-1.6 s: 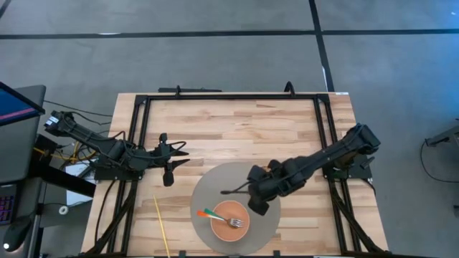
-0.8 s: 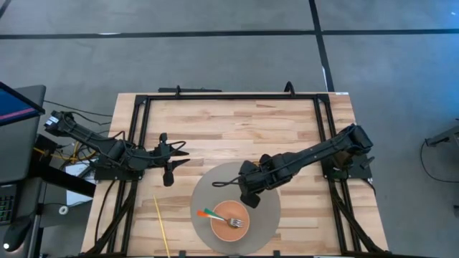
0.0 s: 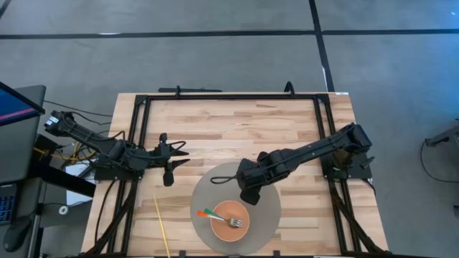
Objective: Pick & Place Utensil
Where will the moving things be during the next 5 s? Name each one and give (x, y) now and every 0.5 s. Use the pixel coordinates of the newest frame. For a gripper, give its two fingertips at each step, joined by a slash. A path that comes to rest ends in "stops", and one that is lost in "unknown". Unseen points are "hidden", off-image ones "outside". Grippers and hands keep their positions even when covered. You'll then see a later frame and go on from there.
robot's left gripper: (189, 154)/(190, 159) (189, 154)/(190, 159) (189, 154)/(190, 159) (189, 154)/(190, 159) (190, 163)/(190, 168) (183, 168)/(182, 174) (156, 194)/(159, 199) (150, 192)/(155, 196) (149, 190)/(154, 193) (148, 195)/(154, 197) (152, 199)/(156, 201)
robot's right gripper: (248, 184)/(251, 178) (247, 187)/(250, 181) (242, 191)/(247, 181) (240, 192)/(243, 183) (243, 195)/(244, 187) (245, 176)/(245, 165) (245, 183)/(243, 173) (256, 176)/(257, 166) (252, 162)/(253, 152) stops

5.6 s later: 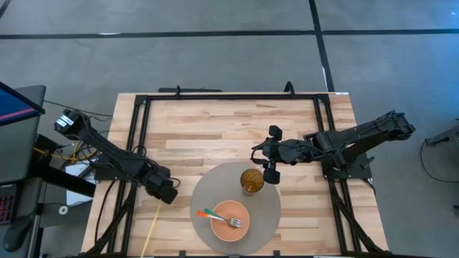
yellow straw: (151, 228) (176, 204) (206, 149) (219, 158) (232, 167) (243, 174) stops
robot's left gripper: (161, 198)/(161, 198) (188, 173)/(188, 173) (201, 140)/(201, 140) (223, 141)/(223, 141) (239, 155)/(239, 156) (236, 150)/(235, 158) (192, 135)/(192, 141) (168, 140)/(168, 144) (166, 139)/(166, 143) (170, 139)/(170, 143) (177, 147)/(177, 151)
robot's right gripper: (250, 159)/(252, 150) (250, 159)/(252, 150) (264, 170)/(267, 162) (275, 180)/(277, 172) (275, 180)/(277, 171) (271, 166)/(274, 158) (267, 155)/(270, 147) (262, 156)/(263, 147) (278, 151)/(278, 143) (288, 151)/(287, 143) (290, 152)/(289, 144)

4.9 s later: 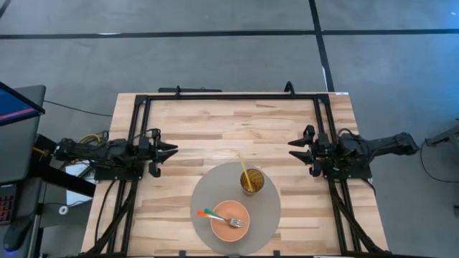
robot's left gripper: (177, 147)/(177, 150) (178, 148)/(178, 151) (178, 148)/(178, 152) (178, 148)/(178, 152) (181, 154)/(181, 157) stops

